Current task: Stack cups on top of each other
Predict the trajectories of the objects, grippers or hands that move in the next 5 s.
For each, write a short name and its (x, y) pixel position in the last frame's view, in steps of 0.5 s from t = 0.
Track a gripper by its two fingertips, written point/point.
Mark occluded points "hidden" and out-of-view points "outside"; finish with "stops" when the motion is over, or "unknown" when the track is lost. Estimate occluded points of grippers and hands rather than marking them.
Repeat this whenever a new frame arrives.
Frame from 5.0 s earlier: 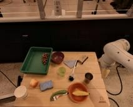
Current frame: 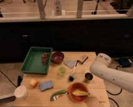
robot's right gripper: (104, 77)/(93, 64) (105, 76)/(93, 64) (105, 75)/(93, 63) (105, 74)/(93, 63) (105, 73)/(92, 63) (105, 72)/(92, 62) (105, 71)/(92, 61) (103, 71)/(90, 62) (101, 73)/(88, 65) (100, 75)/(86, 67) (98, 76)/(84, 69)

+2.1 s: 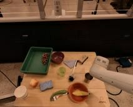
robot's right gripper: (105, 73)/(92, 62) (105, 72)/(92, 62) (105, 71)/(92, 61) (103, 71)/(90, 62) (101, 74)/(87, 65) (100, 75)/(86, 68) (98, 76)/(84, 69) (97, 78)/(83, 71) (96, 79)/(81, 73) (95, 80)/(81, 74) (92, 79)/(83, 76)

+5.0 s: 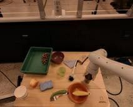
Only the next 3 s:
metal cup: (88, 78) (86, 77) (85, 76) (83, 74) (81, 73) (80, 72) (78, 71)
robot's right gripper: (92, 79)/(83, 76) (88, 78)/(87, 77) (88, 78)/(87, 77) (87, 77)/(87, 77) (86, 75)/(85, 74) (81, 72)/(80, 71) (75, 69)/(75, 69)

